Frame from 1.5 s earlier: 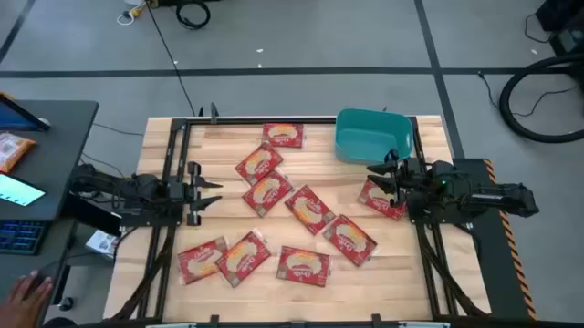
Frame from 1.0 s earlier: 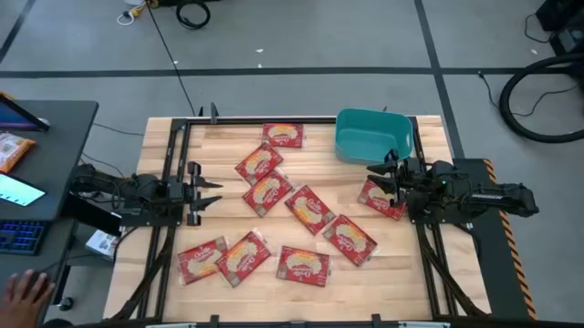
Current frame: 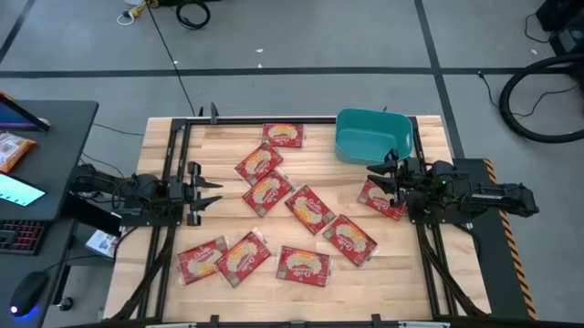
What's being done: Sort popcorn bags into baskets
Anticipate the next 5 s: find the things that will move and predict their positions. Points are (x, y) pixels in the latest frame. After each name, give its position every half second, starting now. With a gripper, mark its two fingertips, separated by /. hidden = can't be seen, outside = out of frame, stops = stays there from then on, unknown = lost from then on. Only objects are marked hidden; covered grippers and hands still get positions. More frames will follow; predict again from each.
robot's left gripper: (223, 186)/(223, 196) (223, 186)/(223, 196) (223, 186)/(223, 196) (216, 180)/(214, 189) (218, 174)/(218, 183) (237, 181)/(237, 190) (249, 183)/(251, 190) (250, 171)/(254, 177) (256, 171)/(260, 178) (256, 173)/(262, 184) (259, 179)/(264, 189)
robot's right gripper: (367, 175)/(367, 168) (367, 175)/(367, 168) (367, 175)/(367, 168) (367, 175)/(367, 168) (368, 175)/(368, 167) (373, 171)/(372, 163) (379, 163)/(379, 155) (372, 162)/(374, 153) (365, 157)/(367, 148) (353, 159)/(355, 151) (338, 159)/(341, 151)

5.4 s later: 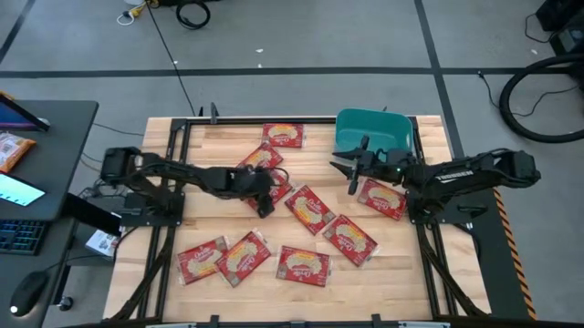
red popcorn bag: (267, 192) (267, 192) (267, 192) (270, 191) (274, 188) (289, 175) (311, 151) (329, 141) (349, 141) (367, 137) (366, 136)
robot's left gripper: (268, 187)/(274, 198) (273, 189)/(278, 200) (273, 192)/(279, 203) (269, 194)/(273, 204) (268, 200)/(269, 200) (284, 179)/(284, 180) (307, 158)/(307, 159) (321, 148)/(321, 148) (346, 153)/(346, 154) (362, 146)/(362, 147) (359, 142)/(359, 146)
robot's right gripper: (330, 161)/(332, 153) (331, 159)/(334, 151) (331, 160)/(334, 152) (331, 161)/(333, 153) (330, 162)/(333, 154) (328, 166)/(330, 158) (336, 161)/(341, 153) (350, 154)/(357, 148) (363, 148)/(371, 142) (366, 148)/(375, 143) (364, 154)/(372, 148)

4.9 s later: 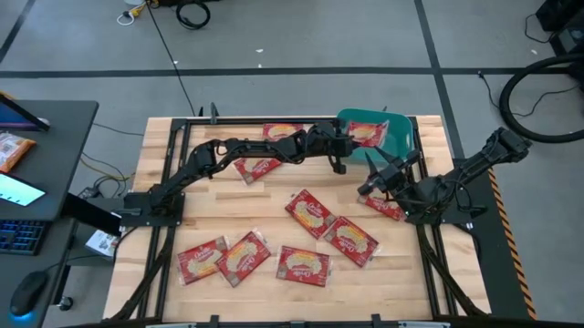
red popcorn bag: (366, 134) (365, 143) stops
red popcorn bag: (258, 164) (258, 164) (258, 164) (258, 164) (258, 164) (258, 164) (258, 164) (258, 163) (260, 162) (280, 155) (310, 150)
robot's left gripper: (360, 143)/(360, 145) (358, 139)/(359, 149) (339, 138)/(338, 145) (316, 145)/(316, 152) (280, 161)/(281, 167) (266, 160)/(268, 166) (264, 163)/(268, 174) (261, 162)/(264, 173) (259, 169)/(259, 170) (280, 161)/(280, 162) (312, 156)/(312, 158)
robot's right gripper: (365, 153)/(374, 147) (363, 156)/(371, 149) (358, 164)/(365, 157) (342, 172)/(346, 164) (339, 169)/(343, 162) (339, 165)/(343, 158) (338, 163)/(342, 156) (338, 163)/(341, 156) (337, 164)/(341, 157) (337, 164)/(341, 157) (335, 174)/(338, 166)

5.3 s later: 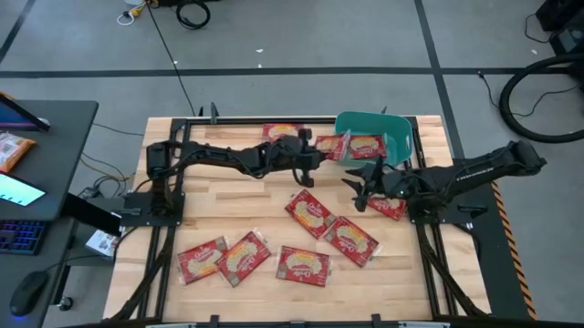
red popcorn bag: (329, 148) (353, 138) (363, 130) (363, 132) (365, 142) (366, 148) stops
robot's left gripper: (329, 155)/(329, 156) (352, 149)/(352, 151) (361, 138)/(361, 140) (360, 134)/(363, 146) (352, 144)/(353, 153) (343, 148)/(344, 157) (330, 154)/(330, 163) (305, 158)/(305, 166) (279, 157)/(279, 165) (275, 141)/(276, 148) (270, 141)/(270, 148)
robot's right gripper: (342, 179)/(345, 172) (350, 176)/(355, 168) (351, 176)/(356, 169) (351, 177)/(355, 169) (350, 177)/(355, 169) (350, 171)/(355, 163) (348, 170)/(352, 162) (347, 171)/(351, 163) (346, 168)/(350, 160) stops

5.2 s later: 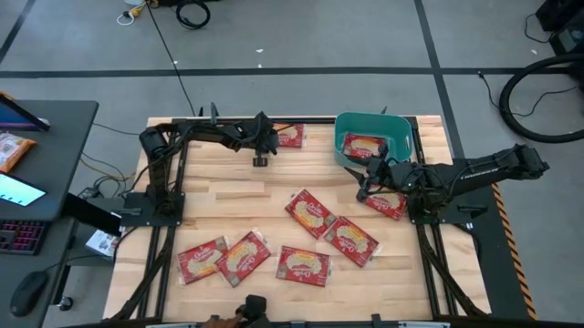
red popcorn bag: (283, 135) (285, 140) (287, 157) (286, 162) (287, 172) (295, 158) (302, 144) (309, 129) (334, 133) (358, 137) (365, 139)
robot's left gripper: (270, 143)/(270, 147) (274, 149)/(274, 149) (274, 162)/(274, 162) (272, 168)/(272, 168) (278, 179)/(278, 179) (279, 177)/(279, 182) (273, 157)/(275, 165) (267, 138)/(270, 146) (262, 142)/(265, 151) (256, 144)/(259, 152) (256, 145)/(259, 153)
robot's right gripper: (344, 167)/(348, 159) (334, 178)/(336, 169) (312, 182)/(314, 173) (295, 186)/(296, 175) (292, 182)/(294, 172) (293, 180)/(293, 178) (296, 166)/(296, 165) (312, 137)/(313, 135) (343, 133)/(344, 131) (364, 144)/(364, 142) (365, 148)/(367, 142)

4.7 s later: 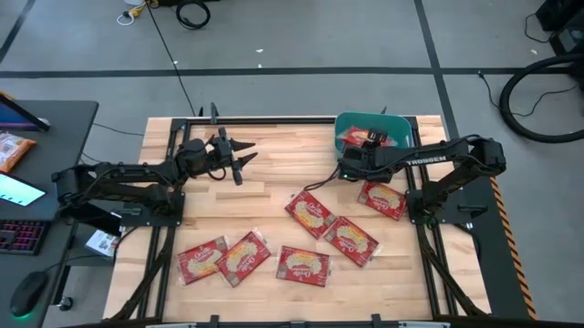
robot's left gripper: (256, 144)/(259, 153) (256, 145)/(259, 153) (257, 147)/(260, 156) (254, 160)/(256, 167) (241, 171)/(242, 176) (240, 186)/(241, 192) (232, 182)/(233, 188) stops
robot's right gripper: (365, 146)/(366, 144) (367, 151)/(371, 142) (357, 156)/(363, 146) (333, 183)/(339, 173) (315, 211)/(319, 200) (316, 221)/(321, 210) (332, 236)/(339, 224) (333, 253)/(341, 242) (343, 255)/(350, 244) (346, 252)/(348, 248) (350, 241)/(350, 241)

